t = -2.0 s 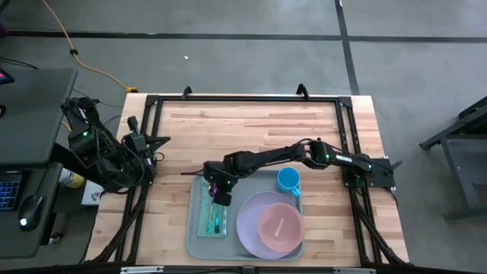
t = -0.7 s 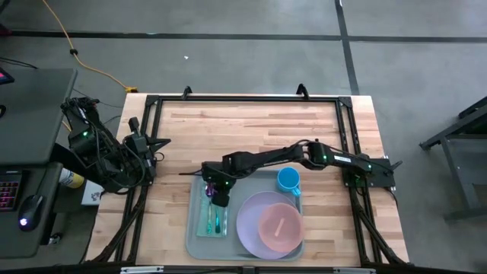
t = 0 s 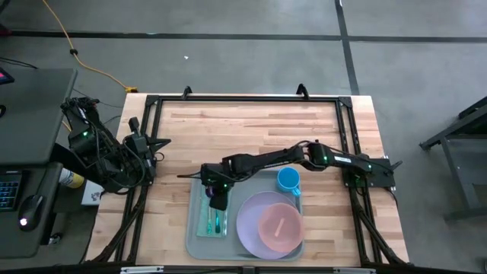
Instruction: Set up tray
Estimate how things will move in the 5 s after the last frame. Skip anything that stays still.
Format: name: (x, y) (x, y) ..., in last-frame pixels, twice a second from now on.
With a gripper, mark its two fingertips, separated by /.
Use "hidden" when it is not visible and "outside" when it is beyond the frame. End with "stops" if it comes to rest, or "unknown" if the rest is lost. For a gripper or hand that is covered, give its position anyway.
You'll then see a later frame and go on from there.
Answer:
robot's right gripper: (214, 193)/(214, 193) (218, 190)/(218, 190) (215, 191)/(215, 191) (213, 189)/(213, 189) (214, 186)/(214, 186) (231, 197)/(231, 197) (231, 217)/(231, 217) (227, 235)/(227, 235) stops

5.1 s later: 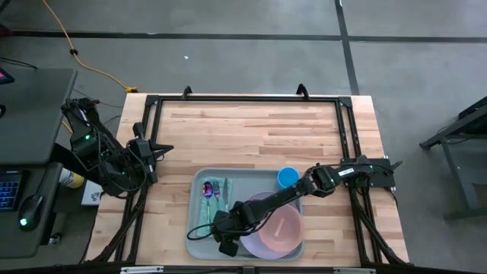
robot's left gripper: (173, 147)/(174, 148) (173, 148)/(174, 150) (173, 148)/(173, 150) (173, 148)/(173, 150) (173, 148)/(173, 150) (173, 149)/(173, 150) (173, 149)/(173, 151) (173, 149)/(173, 150) (170, 143)/(171, 145) (168, 140)/(169, 142) (183, 159)/(183, 159)
robot's right gripper: (229, 233)/(229, 233) (233, 235)/(233, 235) (229, 234)/(229, 234) (225, 234)/(225, 234) (221, 232)/(221, 232) (221, 229)/(221, 229) (214, 220)/(214, 220) (206, 223)/(206, 223) (211, 211)/(211, 211) (250, 170)/(250, 170) (298, 141)/(298, 141)

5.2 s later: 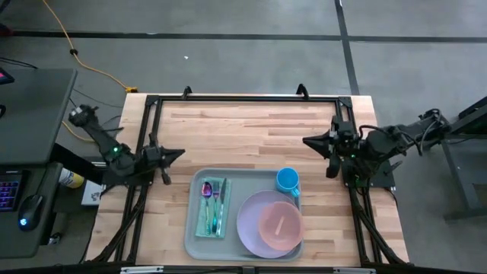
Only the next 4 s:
robot's left gripper: (185, 151)/(185, 152) (190, 137)/(190, 138) (189, 132)/(190, 132) (188, 130)/(189, 132) (184, 132)/(185, 134) (192, 141)/(193, 143) (196, 148)/(196, 150) (197, 163)/(197, 164) (197, 163)/(197, 165)
robot's right gripper: (302, 140)/(302, 140) (308, 135)/(308, 135) (308, 130)/(308, 130) (300, 137)/(300, 137) (298, 143)/(298, 143) (297, 149)/(297, 149) stops

